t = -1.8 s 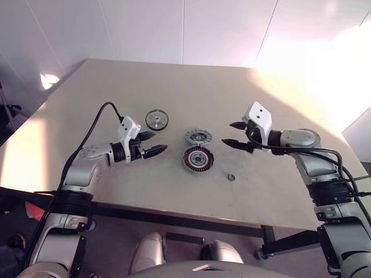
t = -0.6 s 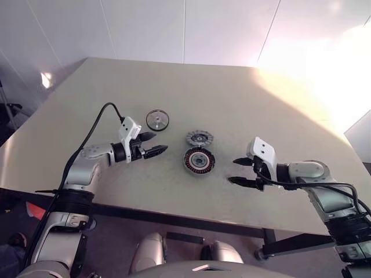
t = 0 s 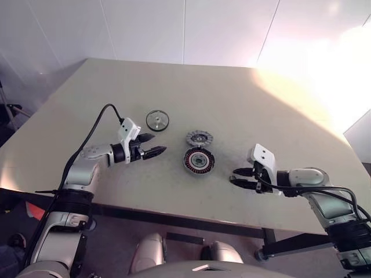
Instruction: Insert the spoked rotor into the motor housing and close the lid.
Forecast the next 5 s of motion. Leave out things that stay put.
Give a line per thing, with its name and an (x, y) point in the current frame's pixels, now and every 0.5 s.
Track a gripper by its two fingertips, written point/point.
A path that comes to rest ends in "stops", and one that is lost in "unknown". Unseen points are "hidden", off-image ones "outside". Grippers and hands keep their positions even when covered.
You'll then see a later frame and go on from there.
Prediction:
small metal bearing ring: (233, 178) (230, 166) (216, 162) (202, 159) stops
left gripper: (155, 136)/(167, 147) (155, 134)/(168, 145) (155, 135)/(167, 147) (154, 136)/(166, 148) (154, 136)/(167, 148) (155, 135)/(167, 147) (155, 135)/(167, 147) (155, 135)/(167, 147) (154, 134)/(166, 145) (150, 130)/(164, 137) (153, 126)/(162, 128)
right gripper: (232, 171)/(230, 181) (228, 162)/(226, 168) (214, 159)/(212, 165) (200, 155)/(198, 161) (197, 151)/(193, 163) (197, 149)/(192, 162) (194, 150)/(193, 155) (193, 149)/(192, 153) (193, 147)/(192, 150) (194, 138)/(193, 140) (197, 129)/(196, 131)

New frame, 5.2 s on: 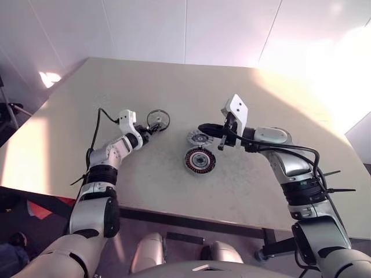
spoked metal rotor: (158, 120) (161, 118) (163, 115) (169, 114) (170, 113) (172, 113) (172, 112) (188, 122) (207, 145) (207, 152) (211, 163)
left gripper: (156, 125)/(161, 125) (157, 120)/(161, 122) (168, 115)/(171, 117) (184, 114)/(187, 116) (179, 113)/(181, 116) (174, 112)/(176, 115) (172, 112)/(173, 115) (181, 122)/(182, 126) (199, 144)/(199, 148) (202, 151)/(202, 154) (200, 155)/(199, 159)
right gripper: (199, 126)/(198, 128) (204, 121)/(203, 123) (211, 120)/(210, 122) (225, 127)/(224, 129) (224, 127)/(223, 129) (224, 126)/(223, 128) (224, 126)/(223, 128) (245, 123)/(243, 127) (255, 124)/(254, 127) stops

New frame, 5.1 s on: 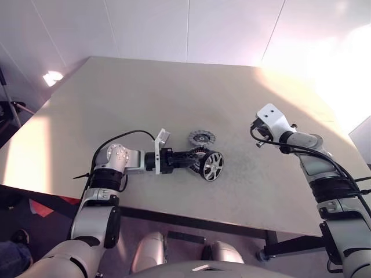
spoked metal rotor: (212, 166) (213, 166) (211, 165) (212, 165) (212, 164) (212, 160) (208, 158) (205, 158) (202, 160) stops
left gripper: (199, 155)/(198, 159) (174, 131)/(172, 137) (170, 134)/(167, 139) (165, 132)/(163, 137) (164, 131)/(161, 136) (163, 132)/(160, 136) (161, 135)/(158, 138) (161, 136)/(159, 140) (161, 137)/(158, 141) (158, 140)/(156, 142) (157, 137)/(155, 141)
right gripper: (254, 122)/(253, 126) (249, 129)/(248, 131) (239, 141)/(238, 145) (223, 142)/(221, 152) (214, 147)/(214, 151) (211, 144)/(210, 147) (206, 141)/(205, 144) (206, 135)/(205, 142) (205, 128)/(204, 141) (198, 150)/(195, 162) (202, 140)/(199, 150)

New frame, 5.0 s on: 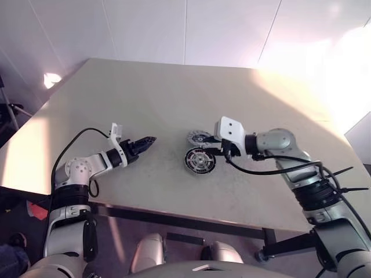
spoked metal rotor: (200, 160) (199, 160) (199, 160) (198, 160) (193, 157) (187, 153) (181, 147) (184, 145) (186, 142) stops
motor housing with copper coils: (200, 162) (199, 162) (199, 162) (198, 162) (193, 159) (186, 155) (181, 149) (183, 147) (186, 145) stops
round grey motor lid: (201, 138) (200, 138) (199, 138) (198, 138) (201, 143) (204, 149) (206, 152) (210, 152) (213, 151) stops
left gripper: (157, 137)/(155, 141) (158, 141)/(156, 144) (158, 144)/(156, 147) (158, 147)/(156, 151) (157, 147)/(156, 150) (157, 146)/(155, 150) (158, 145)/(156, 149) (160, 146)/(158, 150) (163, 148)/(161, 151) stops
right gripper: (202, 140)/(199, 150) (209, 138)/(211, 150) (210, 145)/(214, 157) (210, 152)/(216, 164) (202, 151)/(207, 163) (193, 148)/(197, 162) (185, 143)/(187, 156) (201, 148)/(202, 157) (218, 153)/(218, 158) (225, 159)/(224, 162) (217, 156)/(219, 160)

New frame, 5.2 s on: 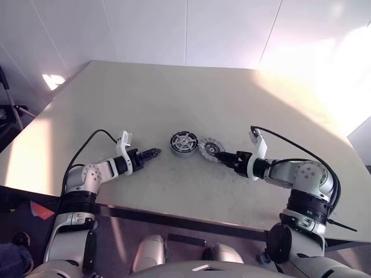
spoked metal rotor: (184, 142) (185, 142) (186, 141) (194, 149) (197, 151) (199, 152) (199, 153) (200, 156) (201, 159) (201, 162) (201, 162)
motor housing with copper coils: (184, 144) (185, 144) (186, 144) (194, 151) (197, 154) (199, 155) (199, 155) (200, 158) (201, 161) (200, 164) (200, 164)
round grey motor lid: (212, 149) (213, 143) (213, 136) (216, 136) (217, 137) (215, 133) (210, 128) (206, 133) (202, 144) (197, 155) (197, 155)
right gripper: (214, 154)/(217, 159) (212, 144)/(215, 148) (209, 133)/(211, 137) (214, 128)/(216, 131) (215, 134)/(216, 138) (216, 135)/(217, 139) (216, 134)/(216, 137) (215, 139)/(214, 141) (215, 144)/(214, 150) (217, 147)/(214, 159) (221, 177)/(220, 188)

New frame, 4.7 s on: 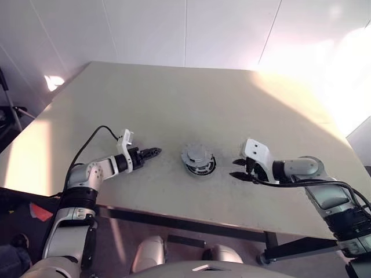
spoked metal rotor: (201, 162) (200, 162) (197, 162) (195, 163) (195, 164) (194, 163) (195, 163) (190, 160) (188, 156) (187, 150) (187, 147)
motor housing with copper coils: (200, 164) (199, 164) (196, 165) (195, 165) (195, 165) (194, 165) (195, 165) (190, 163) (188, 158) (187, 153) (187, 149)
round grey motor lid: (197, 155) (196, 155) (193, 155) (192, 155) (191, 155) (190, 155) (190, 155) (187, 152) (186, 147) (186, 142) (187, 139)
left gripper: (162, 149)/(160, 152) (161, 150)/(159, 153) (158, 151)/(155, 154) (155, 151)/(153, 154) (154, 151)/(152, 155) (154, 152)/(151, 155) (154, 152)/(151, 155) (152, 152)/(150, 155) (153, 152)/(151, 155) (155, 151)/(152, 154) (157, 151)/(154, 154)
right gripper: (232, 162)/(228, 173) (215, 182)/(215, 192) (206, 181)/(207, 187) (205, 173)/(204, 179) (206, 171)/(205, 177) (205, 169)/(203, 175) (208, 182)/(208, 187) (193, 177)/(194, 182) (189, 157)/(188, 163) (186, 134)/(183, 140) (192, 119)/(184, 129)

